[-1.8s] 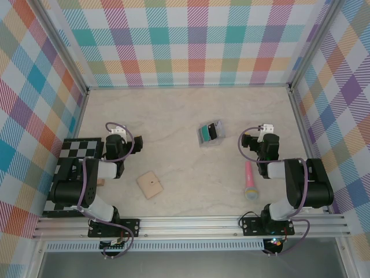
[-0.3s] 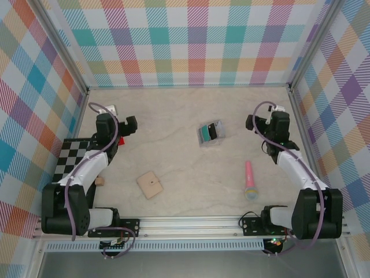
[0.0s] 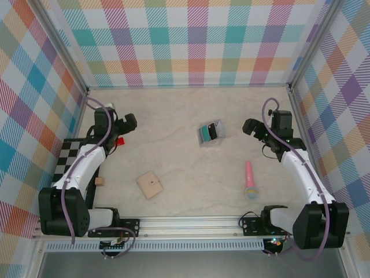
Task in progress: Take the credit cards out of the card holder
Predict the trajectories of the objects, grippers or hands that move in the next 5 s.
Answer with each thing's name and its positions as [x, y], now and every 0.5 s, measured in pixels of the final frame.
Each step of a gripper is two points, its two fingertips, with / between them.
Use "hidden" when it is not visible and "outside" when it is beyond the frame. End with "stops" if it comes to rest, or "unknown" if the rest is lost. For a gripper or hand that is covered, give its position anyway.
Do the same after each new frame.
tan card holder: [150, 185] [150, 185] [150, 185] [150, 185] [154, 182] [161, 177] [163, 176] [164, 174] [165, 173] [165, 172] [165, 169]
robot's left gripper: [112, 125]/[131, 119] [123, 151]/[141, 142] [131, 189]/[147, 178] [137, 194]/[146, 185] [144, 193]/[152, 186] [156, 184]/[163, 179] [151, 171]/[157, 165] [150, 181]/[156, 173] [155, 178]/[160, 171] [155, 179]/[160, 173] [159, 173]/[161, 171]
robot's right gripper: [247, 125]/[265, 133] [212, 134]/[231, 137] [197, 146]/[214, 148] [195, 150]/[212, 152] [201, 154]/[220, 155] [199, 156]/[216, 157] [170, 163]/[181, 163] [166, 168]/[175, 168] [166, 171]/[173, 172] stops

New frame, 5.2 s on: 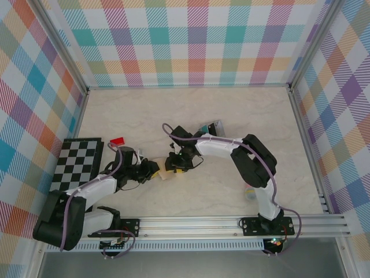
tan card holder: [165, 168] [166, 160] [170, 162] [170, 164] [169, 167] [168, 168] [168, 168] [168, 170] [175, 163] [164, 166] [162, 167]
robot's left gripper: [160, 170]/[161, 168] [163, 163]/[163, 162] [165, 164]/[166, 164] [165, 167]/[165, 166] [165, 168]/[165, 168] [164, 169]/[165, 169] [164, 170]/[165, 169] [159, 173]/[166, 167] [142, 168]/[156, 156] [130, 173]/[145, 159] [124, 174]/[141, 161]
robot's right gripper: [168, 171]/[174, 172] [168, 162]/[176, 163] [171, 164]/[180, 164] [173, 164]/[181, 164] [178, 162]/[183, 162] [170, 164]/[180, 163] [175, 163]/[179, 162] [177, 164]/[178, 164] [180, 156]/[180, 156] [171, 160]/[171, 160] [165, 158]/[165, 158]

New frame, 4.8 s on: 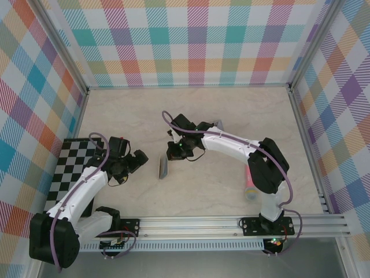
tan card holder: [164, 166] [160, 167] [167, 167] [171, 167] [172, 167] [172, 167] [172, 167] [173, 168] stops
robot's left gripper: [128, 174]/[144, 160] [123, 175]/[139, 161] [143, 170]/[154, 159] [155, 169]/[163, 163] [157, 170]/[167, 163] [161, 170]/[169, 165] [162, 170]/[171, 164] [170, 165]/[179, 160] [180, 166]/[187, 162] [181, 167]/[184, 165] [181, 167]/[181, 167]
robot's right gripper: [169, 159]/[169, 159] [165, 157]/[165, 157] [189, 161]/[189, 161] [194, 162]/[194, 162] [194, 163]/[194, 163] [194, 163]/[194, 163] [194, 164]/[194, 164] [194, 164]/[194, 164] [198, 157]/[202, 157] [192, 158]/[195, 158] [187, 163]/[187, 163]

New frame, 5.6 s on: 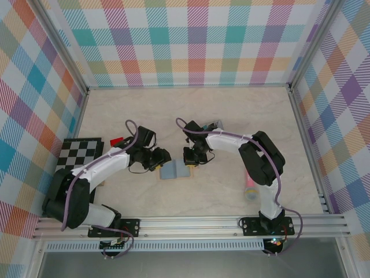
robot's left gripper: [162, 165]/[169, 161] [159, 172]/[168, 166] [161, 171]/[169, 165] [161, 170]/[170, 165] [161, 170]/[170, 165] [167, 168]/[173, 164] [174, 167]/[179, 164] [176, 167]/[181, 163] [176, 164]/[180, 161] [172, 168]/[175, 166] [171, 169]/[174, 167]
robot's right gripper: [188, 165]/[188, 165] [188, 165]/[188, 165] [188, 165]/[188, 165] [187, 165]/[187, 165] [187, 165]/[187, 165] [187, 165]/[187, 165] [187, 165]/[187, 165] [190, 163]/[190, 163] [191, 156]/[192, 156] [187, 163]/[190, 163] [186, 165]/[189, 165]

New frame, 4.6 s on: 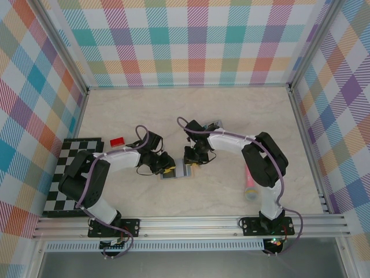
white credit card: [182, 168] [182, 168] [182, 168] [181, 168] [175, 169] [169, 170] [166, 170] [166, 170] [167, 170] [170, 169] [173, 169]
robot's left gripper: [172, 169]/[174, 167] [171, 169]/[174, 167] [171, 169]/[173, 168] [171, 169]/[173, 168] [161, 164]/[164, 162] [145, 168]/[149, 165] [149, 169]/[152, 167] [159, 171]/[159, 170] stops
robot's right gripper: [187, 164]/[191, 164] [186, 165]/[189, 165] [185, 161]/[187, 162] [184, 165]/[187, 165] [176, 162]/[179, 163] [164, 166]/[169, 167] [166, 163]/[171, 164] [171, 165]/[175, 165] [171, 166]/[174, 167] [171, 167]/[173, 167] [177, 166]/[177, 166]

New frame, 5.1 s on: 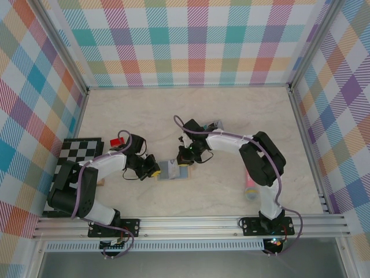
white credit card: [174, 169] [174, 157] [174, 145] [174, 139] [175, 136] [193, 130] [216, 125] [219, 126] [219, 128] [219, 129] hidden
robot's left gripper: [159, 172]/[159, 172] [159, 163]/[164, 156] [166, 145]/[170, 134] [170, 134]/[171, 133] [171, 130]/[171, 130] [155, 145]/[166, 133] [146, 155]/[161, 144] [146, 157]/[161, 146] [146, 158]/[161, 147] [145, 159]/[161, 149] [147, 166]/[159, 157]
robot's right gripper: [179, 165]/[179, 165] [184, 150]/[184, 150] [182, 140]/[182, 140] [179, 136]/[179, 136] [177, 135]/[178, 136] [193, 128]/[193, 128] [218, 125]/[218, 125] [223, 122]/[223, 122] [220, 126]/[223, 126] [219, 119]/[225, 120] [184, 151]/[191, 152]

